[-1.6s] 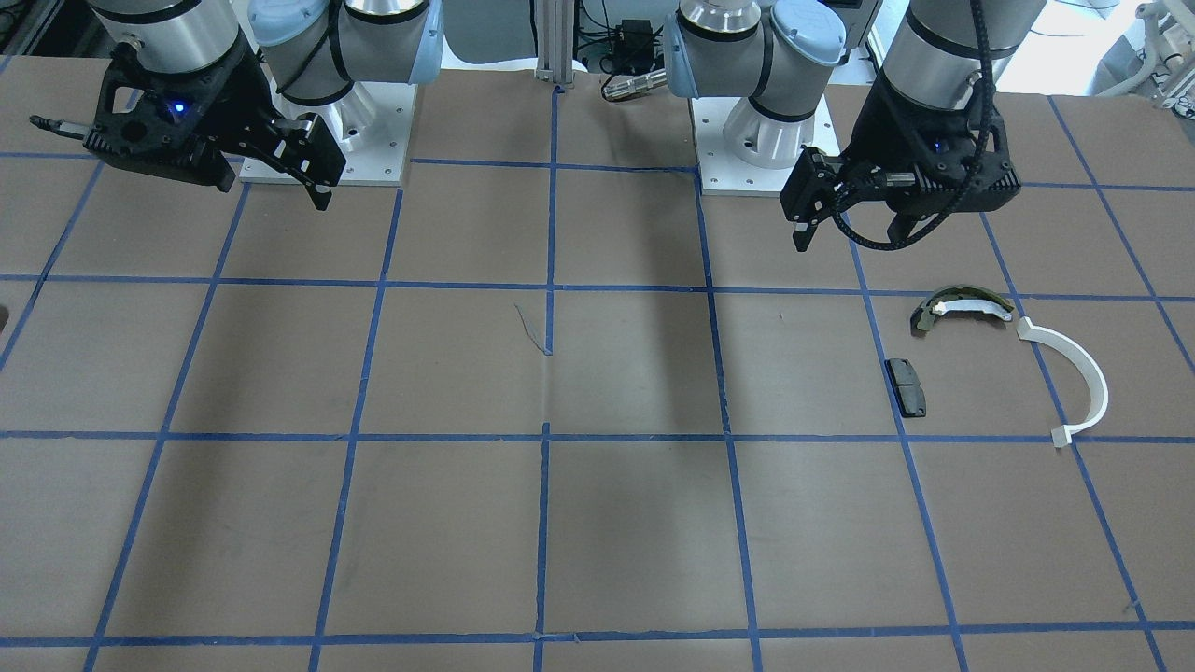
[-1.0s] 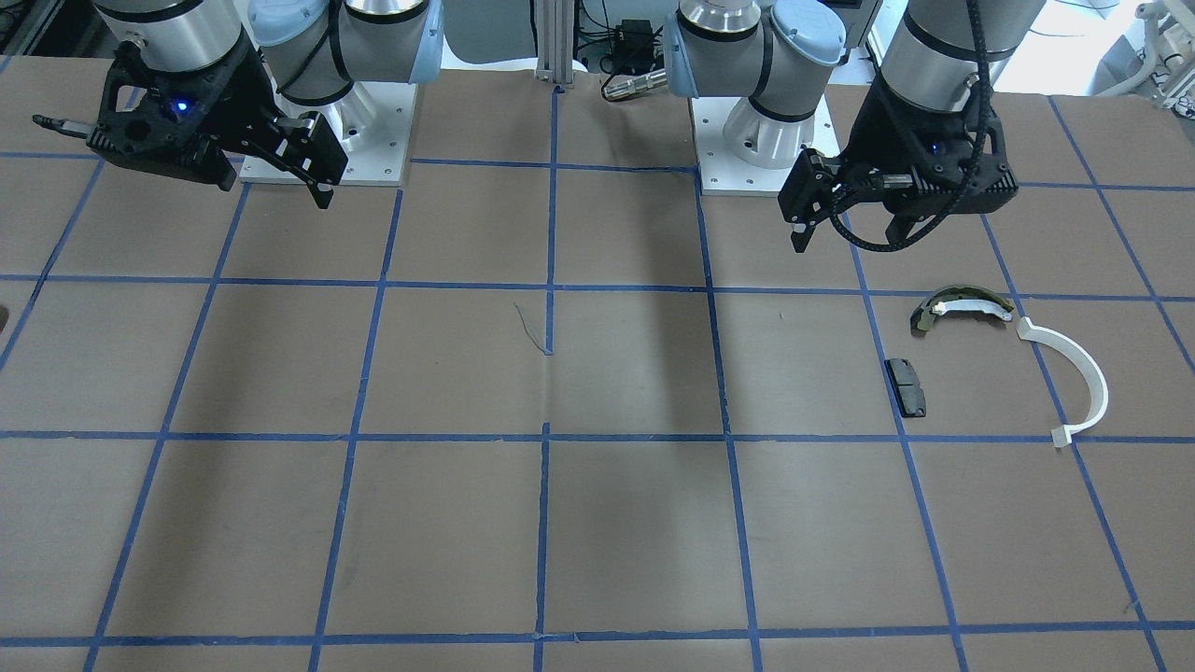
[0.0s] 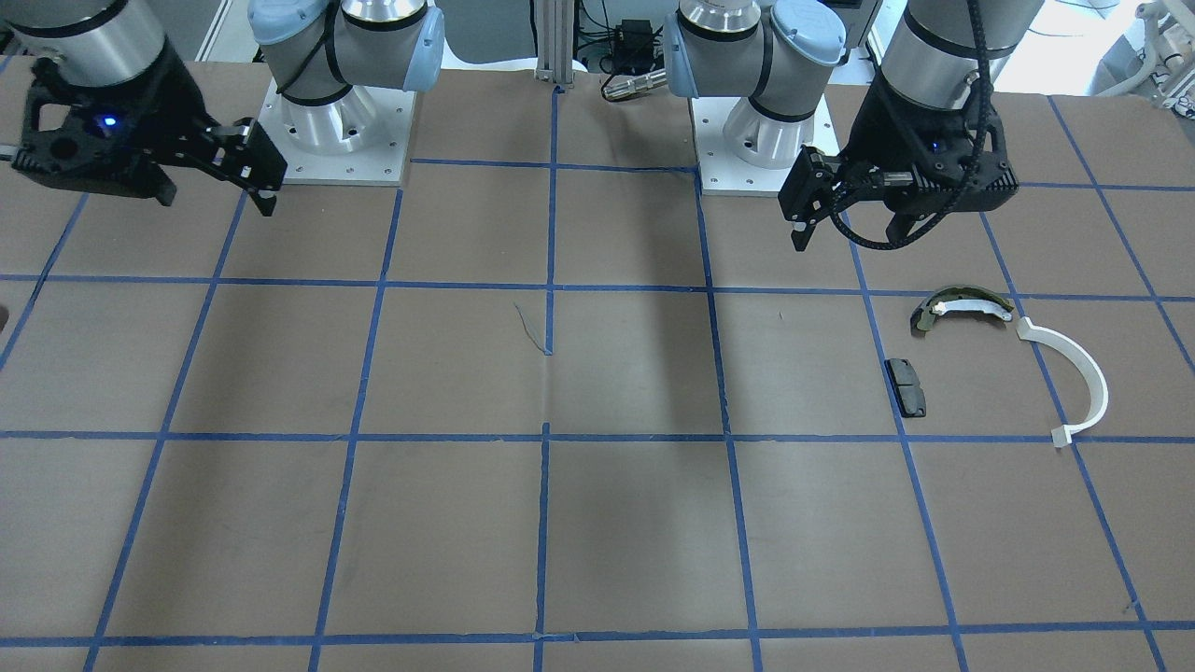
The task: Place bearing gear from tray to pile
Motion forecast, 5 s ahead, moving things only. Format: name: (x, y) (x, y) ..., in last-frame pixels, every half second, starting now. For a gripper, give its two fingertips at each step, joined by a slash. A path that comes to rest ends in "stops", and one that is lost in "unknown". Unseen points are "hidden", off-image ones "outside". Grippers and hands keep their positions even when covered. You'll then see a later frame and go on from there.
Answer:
robot's right gripper: (215, 207)/(120, 203) (71, 203)/outside outside outside outside outside outside outside outside outside outside

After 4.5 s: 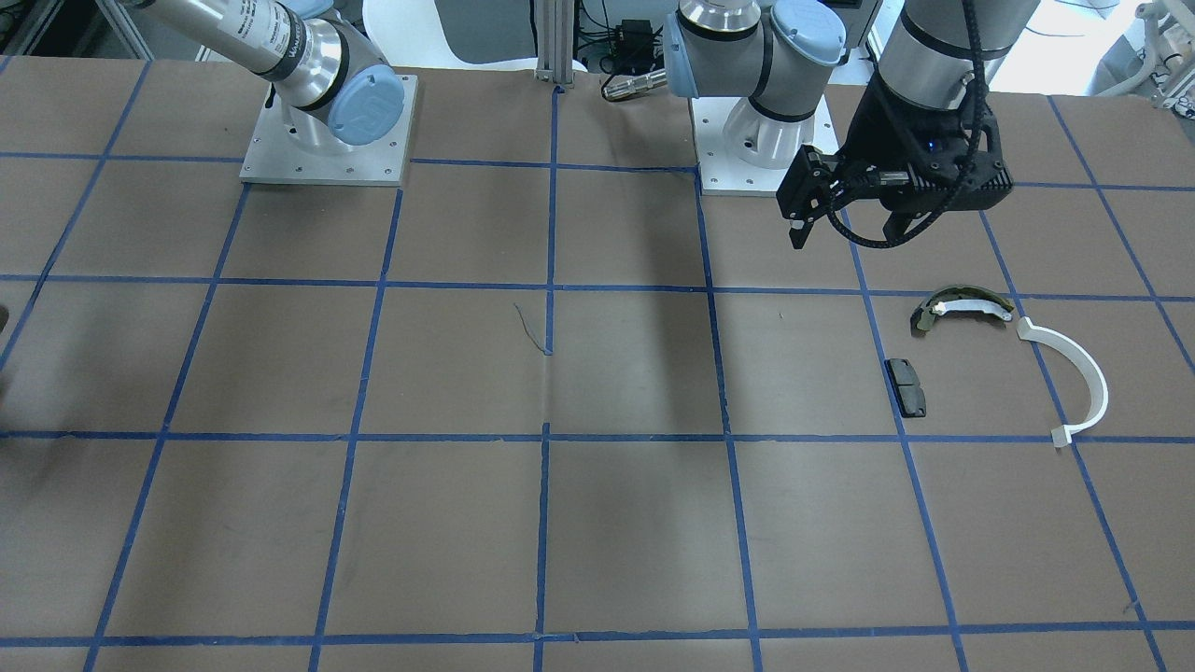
robot's left gripper: (884, 240)/(798, 244) (884, 239)/(799, 243) (885, 238)/(800, 241) (882, 224)/(797, 227) (883, 209)/(799, 215) (880, 242)/(797, 248) (866, 276)/(784, 278) (840, 317)/(766, 317) (816, 327)/(749, 328) (778, 347)/(715, 347) (709, 367)/(646, 365)
robot's right gripper: outside outside outside (2, 368)/outside (242, 386)/(220, 397) (432, 355)/(412, 361) (522, 354)/(504, 359) (563, 360)/(546, 364) (588, 358)/(556, 367) (552, 372)/(483, 386) (349, 381)/(269, 386)

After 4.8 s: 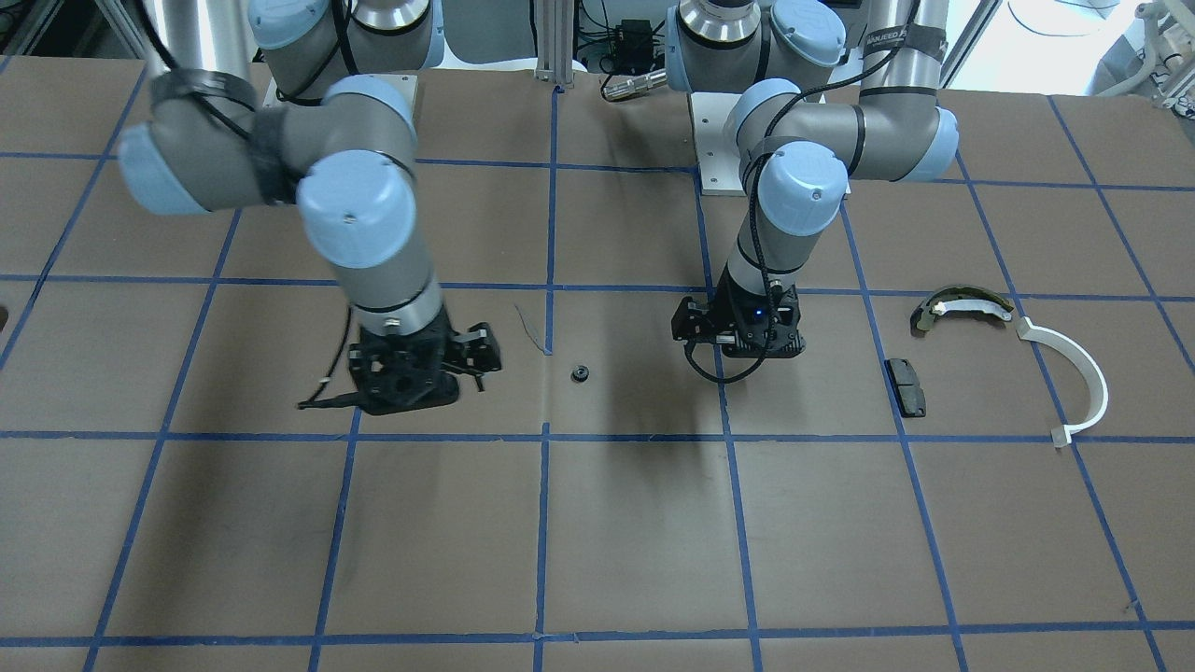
robot's left gripper: (744, 354)/(682, 353) (660, 382)/(596, 381) (622, 391)/(560, 393) (619, 383)/(557, 385) (616, 377)/(555, 378) (609, 376)/(568, 377) (605, 382)/(586, 382) (705, 412)/(687, 414) (892, 423)/(874, 424) (994, 401)/(977, 400) (1005, 393)/(966, 390)
robot's right gripper: (455, 384)/(378, 395) (255, 368)/(174, 362) (67, 349)/(1, 326) outside outside outside outside outside outside outside outside

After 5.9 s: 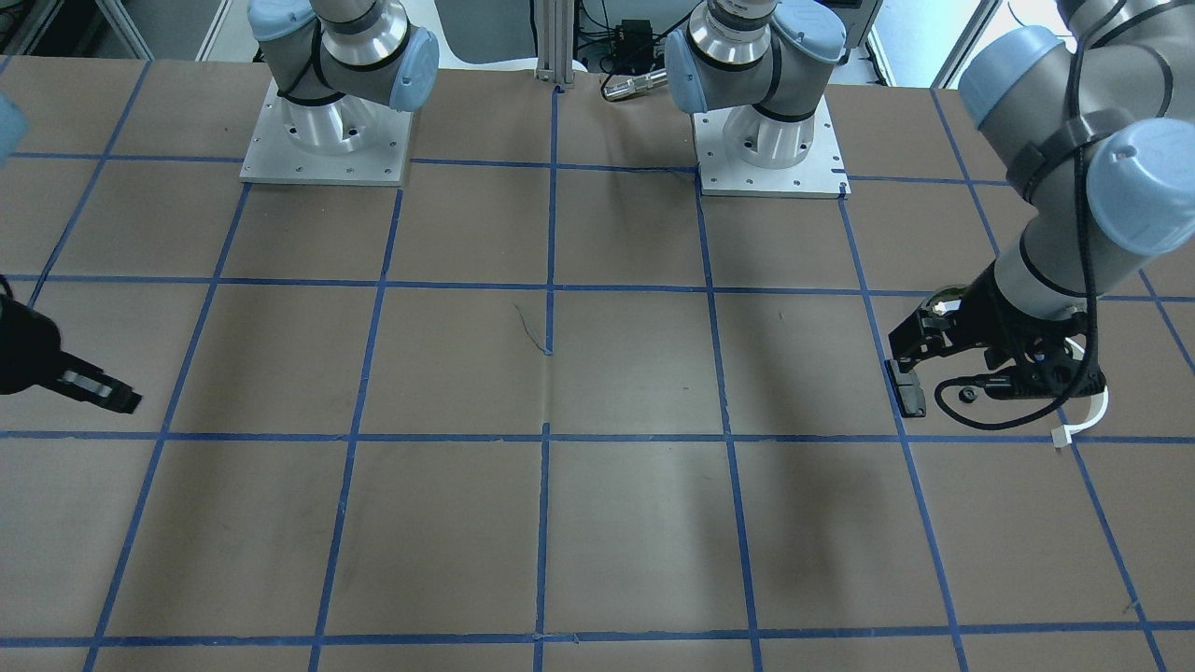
robot's left gripper: (980, 362)/(900, 364) (871, 289)/(778, 289) (857, 257)/(764, 257) (849, 240)/(759, 239) (848, 239)/(759, 238) (847, 243)/(757, 242) (811, 284)/(725, 283) (692, 344)/(616, 349) (640, 376)/(575, 383) (626, 370)/(565, 375) (623, 369)/(563, 374)
robot's right gripper: (131, 401)/(114, 394) (365, 386)/(349, 378) (493, 369)/(478, 361) (565, 367)/(551, 361) (591, 363)/(575, 356) (560, 381)/(503, 358) (442, 350)/(371, 334) (351, 284)/(267, 274) (314, 246)/(222, 237) (320, 249)/(231, 241) (299, 258)/(207, 248)

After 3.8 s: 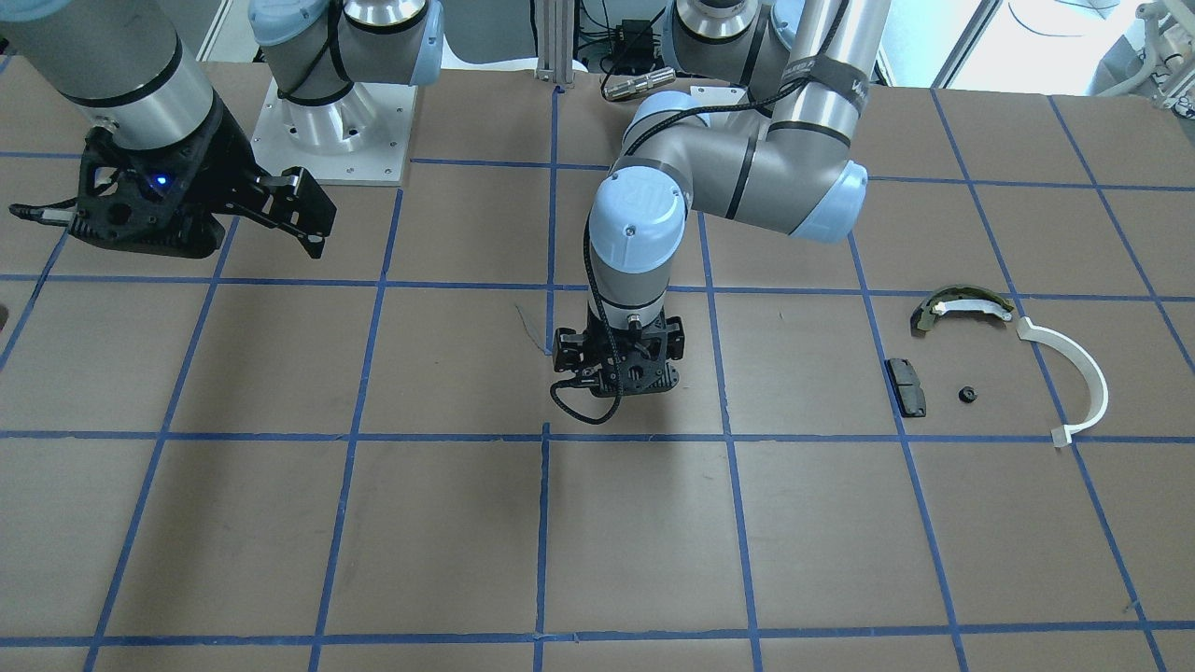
robot's left gripper: (651, 369)/(583, 376) (629, 373)/(567, 379) (625, 367)/(564, 372) (614, 375)/(568, 379) (599, 376)/(584, 377) (624, 387)/(607, 389) (762, 406)/(744, 409) (889, 406)/(871, 406) (981, 401)/(964, 400) (1022, 407)/(1005, 405) (1032, 412)/(1015, 410)
robot's right gripper: (317, 251)/(226, 242) (318, 247)/(228, 239) (306, 255)/(215, 245) (297, 260)/(205, 249) (295, 259)/(202, 249) (294, 259)/(200, 249) (292, 269)/(198, 258) (289, 269)/(194, 259) (289, 267)/(194, 257) (309, 263)/(216, 256) (312, 262)/(220, 255)

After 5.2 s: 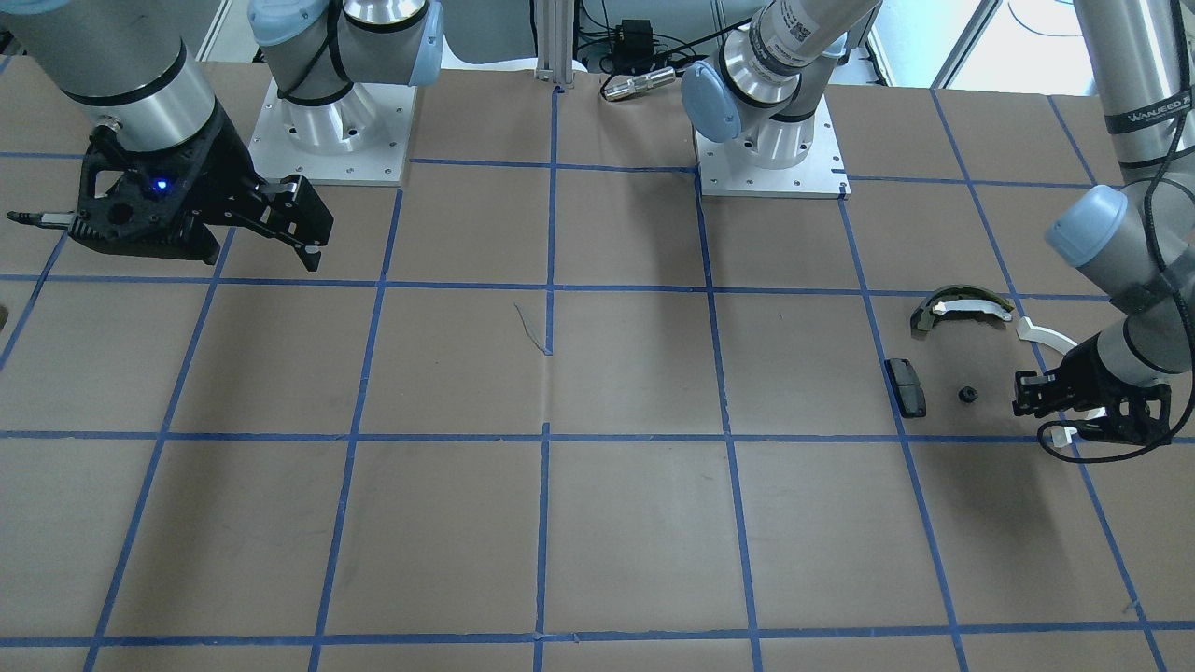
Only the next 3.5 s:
robot's left gripper: (1031, 412)/(1015, 410) (1023, 406)/(1007, 405) (1011, 397)/(985, 395) (1061, 391)/(998, 387) (1038, 355)/(962, 358) (949, 293)/(859, 292) (902, 265)/(810, 261) (887, 248)/(799, 251)

